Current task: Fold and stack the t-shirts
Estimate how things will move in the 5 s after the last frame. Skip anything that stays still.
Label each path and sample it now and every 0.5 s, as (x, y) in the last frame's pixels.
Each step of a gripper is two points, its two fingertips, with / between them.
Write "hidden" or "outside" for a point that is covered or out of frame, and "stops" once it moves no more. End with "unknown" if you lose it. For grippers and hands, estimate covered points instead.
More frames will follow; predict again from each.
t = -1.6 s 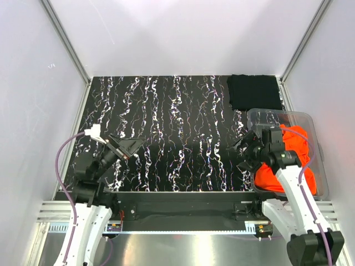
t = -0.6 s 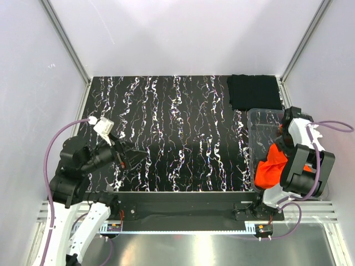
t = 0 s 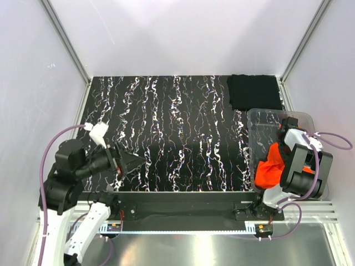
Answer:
orange t-shirt: (287, 163) (285, 151) (282, 139) (241, 127) (176, 167) (176, 167) (175, 166) (168, 148) (164, 131) (174, 146) (185, 160)
robot's left gripper: (133, 157)/(145, 158) (133, 162)/(143, 161) (135, 159)/(146, 155) (142, 157)/(151, 150) (143, 163)/(153, 154) (152, 168)/(165, 162) (145, 169)/(159, 167) (151, 151)/(151, 151) (122, 95)/(122, 95) (185, 170)/(185, 170) (179, 155)/(191, 159)
robot's right gripper: (287, 158)/(292, 169) (290, 163)/(291, 165) (297, 126)/(297, 126) (228, 89)/(228, 89) (203, 160)/(212, 165) (199, 165)/(207, 169) (197, 165)/(197, 166) (184, 142)/(184, 142) (170, 95)/(170, 95) (214, 164)/(214, 164) (216, 157)/(222, 159)

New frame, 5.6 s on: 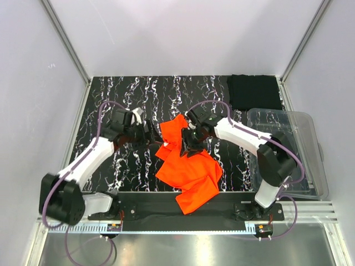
orange t-shirt: (189, 165) (189, 165) (185, 165) (169, 165) (164, 165) (164, 167) (164, 167) (162, 166) (152, 160) (143, 145) (161, 130)
robot's left gripper: (150, 147)/(163, 142) (164, 141)/(172, 136) (169, 137)/(169, 137) (135, 120)/(135, 120) (138, 122)/(138, 122) (135, 130)/(135, 130) (134, 131)/(134, 131) (134, 131)/(134, 131) (109, 114)/(109, 114) (98, 83)/(98, 83) (146, 79)/(146, 79)
robot's right gripper: (181, 156)/(187, 156) (206, 158)/(212, 161) (205, 160)/(210, 161) (183, 162)/(187, 162) (168, 184)/(176, 179) (160, 192)/(167, 185) (161, 192)/(167, 185) (165, 188)/(165, 188) (154, 176)/(154, 176) (187, 130)/(187, 130) (219, 112)/(219, 112)

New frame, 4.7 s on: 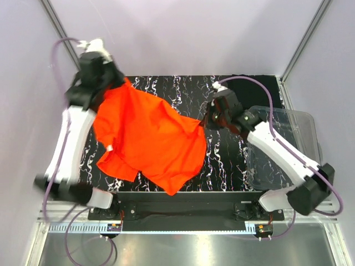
orange t-shirt: (149, 136) (167, 127) (177, 122) (177, 122) (177, 122) (177, 122) (177, 122) (177, 122) (178, 122) (177, 122) (169, 120)
robot's left gripper: (123, 75)/(123, 75) (139, 84)/(147, 81) (121, 115)/(133, 111) (132, 169)/(141, 162) (137, 169)/(144, 162) (143, 165)/(146, 161) (143, 163)/(143, 163) (140, 160)/(140, 160) (140, 159)/(140, 159) (137, 148)/(137, 148) (128, 134)/(128, 134)
robot's right gripper: (201, 124)/(201, 124) (219, 108)/(219, 108) (224, 127)/(233, 128) (208, 150)/(217, 151) (208, 152)/(216, 154) (201, 144)/(209, 148) (194, 146)/(202, 150) (198, 151)/(203, 153) (199, 152)/(203, 153) (205, 147)/(205, 147) (210, 136)/(210, 136)

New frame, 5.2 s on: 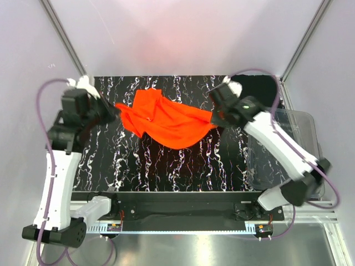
orange t-shirt: (165, 119) (151, 135) (146, 149) (178, 152) (177, 145) (175, 140) (174, 142) (168, 136) (151, 104) (144, 130) (170, 156)
robot's left gripper: (120, 110)/(120, 110) (67, 84)/(67, 84) (74, 68)/(74, 68) (138, 87)/(138, 87) (146, 87)/(146, 87) (136, 93)/(136, 93) (137, 111)/(137, 111) (129, 85)/(129, 85) (61, 62)/(61, 62) (7, 77)/(7, 77) (119, 88)/(119, 88)
robot's right gripper: (216, 121)/(216, 121) (250, 109)/(250, 109) (245, 101)/(245, 101) (235, 109)/(235, 109) (235, 111)/(235, 111) (229, 117)/(229, 117) (228, 119)/(228, 119) (230, 114)/(230, 114) (245, 85)/(245, 85) (262, 78)/(262, 78) (230, 102)/(230, 102)

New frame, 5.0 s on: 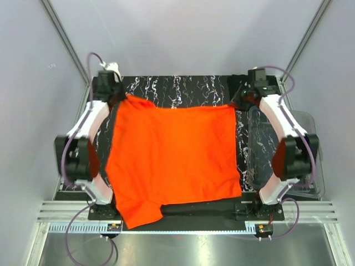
orange t-shirt: (172, 158) (177, 145) (177, 147) (177, 148) (177, 149) (177, 150) (177, 150) (177, 150) (177, 150) (176, 146) (175, 140)
robot's left gripper: (122, 93)/(122, 93) (133, 90)/(133, 90) (133, 101)/(133, 101) (131, 112)/(131, 112) (130, 126)/(130, 126) (129, 131)/(129, 131) (130, 138)/(131, 138) (119, 123)/(128, 118) (126, 121)/(131, 118) (127, 120)/(130, 118) (121, 110)/(129, 106)
robot's right gripper: (230, 104)/(230, 104) (229, 104)/(229, 104) (229, 105)/(229, 105) (230, 116)/(230, 116) (231, 121)/(231, 121) (232, 122)/(232, 122) (232, 125)/(232, 125) (233, 120)/(235, 121) (231, 117)/(232, 117) (226, 119)/(228, 120) (226, 110)/(230, 112)

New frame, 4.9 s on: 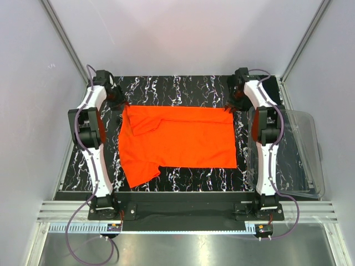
orange t-shirt: (175, 140) (175, 140) (175, 140) (175, 140) (173, 140) (172, 140) (173, 140) (174, 140) (173, 136) (175, 128) (176, 126)
robot's left gripper: (122, 109)/(129, 105) (118, 150)/(127, 144) (119, 176)/(128, 166) (122, 175)/(127, 170) (119, 166)/(119, 166) (120, 166)/(120, 166) (122, 165)/(122, 165) (122, 164)/(122, 164) (121, 145)/(121, 145) (126, 121)/(126, 121) (131, 112)/(131, 112)
robot's right gripper: (226, 111)/(229, 112) (212, 129)/(218, 130) (212, 154)/(218, 154) (215, 161)/(221, 162) (220, 164)/(226, 166) (223, 167)/(234, 170) (226, 167)/(232, 171) (229, 168)/(229, 168) (226, 153)/(226, 153) (227, 137)/(227, 137) (230, 135)/(230, 135)

